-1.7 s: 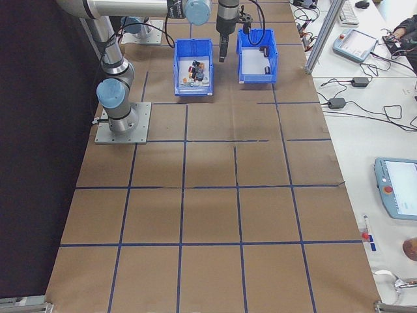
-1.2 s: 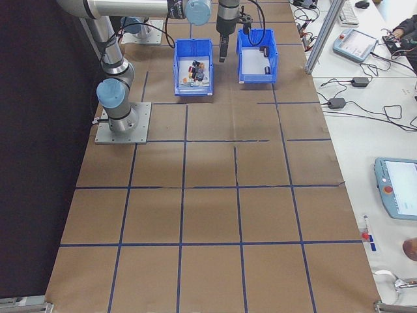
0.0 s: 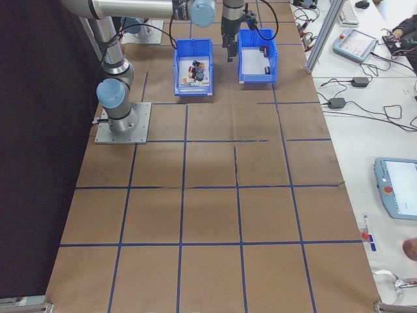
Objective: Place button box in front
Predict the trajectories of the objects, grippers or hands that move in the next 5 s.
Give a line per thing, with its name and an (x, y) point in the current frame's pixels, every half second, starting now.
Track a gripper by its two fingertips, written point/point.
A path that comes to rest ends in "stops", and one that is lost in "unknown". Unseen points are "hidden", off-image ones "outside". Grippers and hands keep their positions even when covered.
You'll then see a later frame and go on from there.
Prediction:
blue bin with colorful buttons: (194, 67) (194, 67) (194, 67) (194, 67) (194, 67) (194, 67) (194, 67) (196, 65) (199, 63) (203, 60) (217, 44)
blue bin with black parts: (257, 56) (257, 56) (257, 56) (257, 56) (257, 56) (257, 56) (257, 56) (264, 61) (272, 65) (278, 71) (268, 93)
left gripper: outside outside outside outside (169, 40)/(188, 40) (169, 46)/(187, 46) (168, 54)/(185, 54) (173, 53)/(185, 53) (177, 52)/(185, 52) (183, 49)/(185, 49) (195, 32)/(198, 32)
right gripper: (230, 62)/(230, 52) (247, 57)/(234, 49) (253, 53)/(234, 47) (250, 48)/(231, 45) (247, 44)/(228, 44) (245, 46)/(230, 46) (244, 49)/(234, 49) (250, 52)/(242, 52) (255, 55)/(250, 55) (260, 59)/(257, 59) (248, 80)/(245, 80)

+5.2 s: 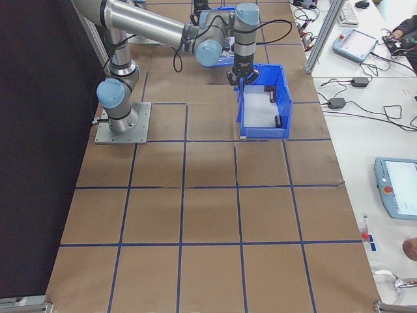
blue bin with colorful buttons: (223, 37) (245, 43) (267, 49) (267, 58) (267, 64) stops
blue bin with black parts: (264, 102) (251, 107) (237, 111) (237, 112) (234, 111) (223, 107) (212, 104) (205, 99) (205, 91) (205, 84) (204, 76)
left gripper: (200, 26)/(203, 26) (223, 34)/(226, 34) (246, 42)/(249, 42) (248, 49)/(252, 48) (248, 53)/(255, 53) outside outside outside outside outside outside
right gripper: (243, 88)/(240, 88) (229, 94)/(226, 94) (214, 101)/(211, 101) (214, 101)/(211, 101) (211, 100)/(209, 100) (201, 97)/(199, 97) (191, 93)/(189, 93) (185, 88)/(183, 88) (187, 80)/(184, 80) (187, 73)/(184, 73) (186, 66)/(183, 66)

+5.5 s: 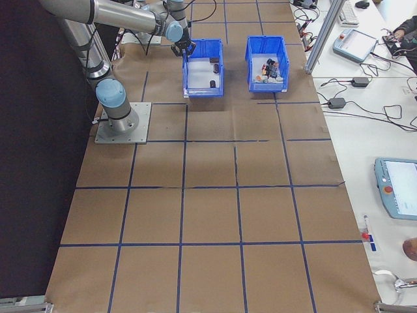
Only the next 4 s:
right gripper: (185, 59)/(182, 59) (186, 60)/(182, 60) (191, 58)/(182, 58) (198, 55)/(181, 56) (211, 56)/(197, 55) (225, 58)/(217, 53) (239, 61)/(237, 52) stops

